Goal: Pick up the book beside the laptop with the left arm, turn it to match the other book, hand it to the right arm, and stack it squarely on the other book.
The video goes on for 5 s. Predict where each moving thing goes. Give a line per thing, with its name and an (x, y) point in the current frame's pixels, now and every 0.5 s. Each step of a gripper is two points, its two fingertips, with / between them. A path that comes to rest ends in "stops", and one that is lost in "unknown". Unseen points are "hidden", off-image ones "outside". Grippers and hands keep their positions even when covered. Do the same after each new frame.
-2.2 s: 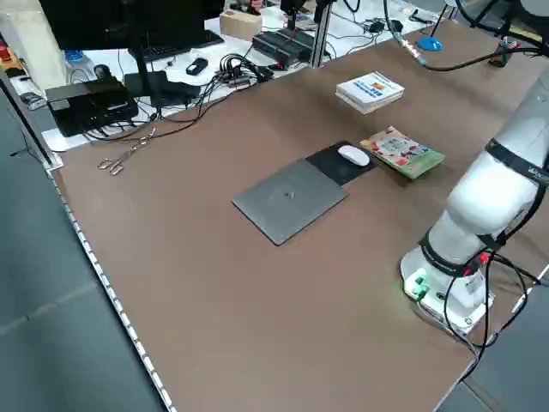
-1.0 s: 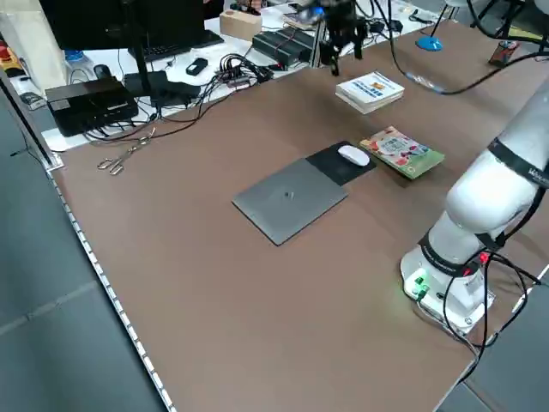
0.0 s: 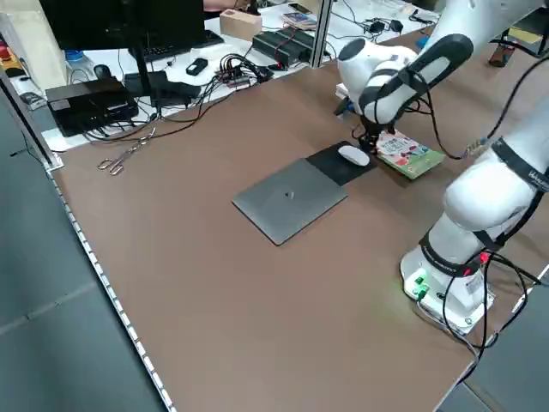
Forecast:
green illustrated book: (402, 152) (402, 152) (402, 152) (402, 152) (403, 150) (404, 148) (405, 145) (396, 133) (387, 117) (377, 96) (368, 75)
left gripper: (372, 154)/(390, 135) (381, 164)/(393, 145) (389, 172)/(395, 154) (392, 176)/(398, 159) (393, 173)/(398, 159) (394, 168)/(398, 159) (395, 163)/(398, 158) (387, 142)/(389, 138) (377, 118)/(380, 114) (366, 89)/(369, 85) (354, 60)/(358, 56)

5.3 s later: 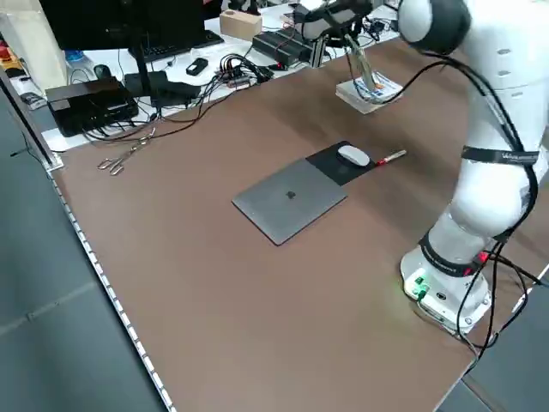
green illustrated book: (362, 63) (365, 73) (367, 82) (370, 88) (372, 88) (374, 88) (375, 88) (377, 87) (377, 89) stops
left gripper: (347, 42)/(352, 39) (351, 55)/(355, 52) (355, 68)/(359, 65) (357, 77)/(361, 73) (358, 77)/(362, 73) (358, 77)/(363, 74) (359, 78)/(364, 74) (360, 79)/(365, 75) (356, 79)/(368, 74) (351, 79)/(371, 73) (334, 61)/(359, 56)
right gripper: outside outside outside (432, 36)/(435, 38) (432, 37)/(436, 39) (433, 38)/(436, 40) (432, 39)/(436, 41) (431, 39)/(435, 41) (428, 40)/(432, 42) (425, 41)/(429, 43) (407, 49)/(410, 51)

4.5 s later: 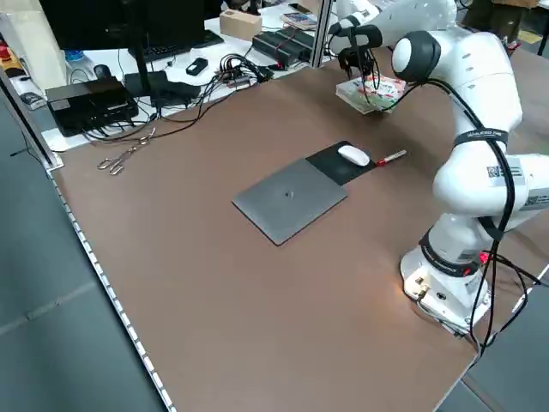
left gripper: (351, 79)/(371, 73) (334, 61)/(359, 56) (317, 42)/(346, 39) (295, 19)/(323, 11) (302, 17)/(329, 8) (312, 23)/(338, 15) (313, 31)/(339, 23) (304, 22)/(331, 15) (302, 26)/(329, 19) (300, 29)/(328, 22) (298, 30)/(325, 22)
right gripper: (425, 41)/(429, 43) (407, 49)/(410, 51) (389, 57)/(391, 58) (372, 75)/(375, 76) (366, 86)/(369, 87) (363, 94)/(366, 95) (361, 94)/(363, 96) (359, 90)/(361, 92) (356, 88)/(359, 89) (353, 86)/(356, 87) (356, 77)/(358, 78)

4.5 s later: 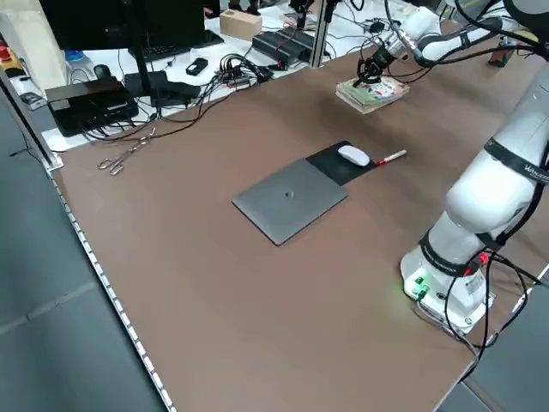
right gripper: (353, 86)/(356, 87) (356, 77)/(358, 78) (358, 69)/(361, 70) (364, 67)/(366, 69) (371, 71)/(373, 72) (378, 75)/(381, 76) (381, 77)/(383, 78) (380, 77)/(383, 78) stops

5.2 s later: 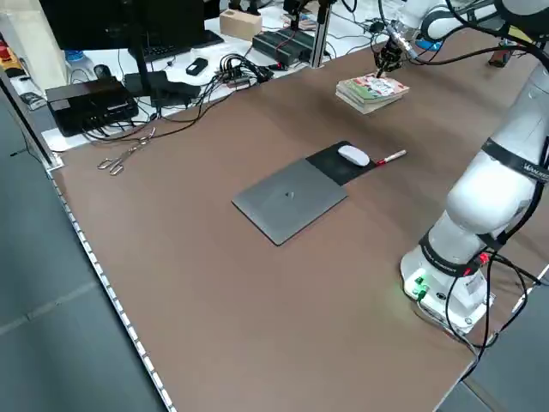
right gripper: (376, 76)/(378, 77) (374, 76)/(377, 77) (373, 76)/(376, 77) (372, 76)/(374, 76) (370, 75)/(373, 76) (380, 62)/(383, 63) (390, 50)/(393, 51) outside outside outside outside

